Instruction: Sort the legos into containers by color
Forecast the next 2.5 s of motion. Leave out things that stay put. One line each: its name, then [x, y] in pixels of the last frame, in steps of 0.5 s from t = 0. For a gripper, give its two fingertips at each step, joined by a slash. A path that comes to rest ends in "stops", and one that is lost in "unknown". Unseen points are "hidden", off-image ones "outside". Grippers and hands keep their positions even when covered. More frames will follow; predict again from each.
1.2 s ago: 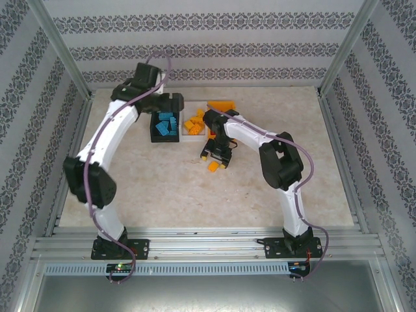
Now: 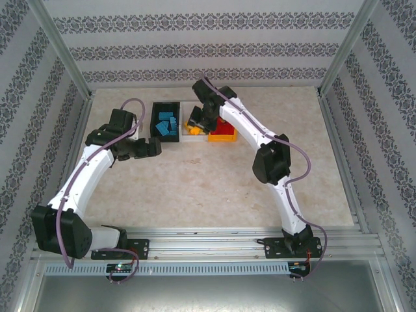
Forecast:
robot's left gripper: [134, 153]/[157, 150] [132, 161]/[155, 155] [126, 162]/[148, 156] [119, 159]/[141, 158] [123, 148]/[145, 148] [122, 149]/[144, 148]
robot's right gripper: [193, 128]/[200, 132] [207, 116]/[220, 122] [250, 136]/[264, 135] [267, 130]/[280, 130] [272, 147]/[286, 148] [270, 142]/[291, 142]

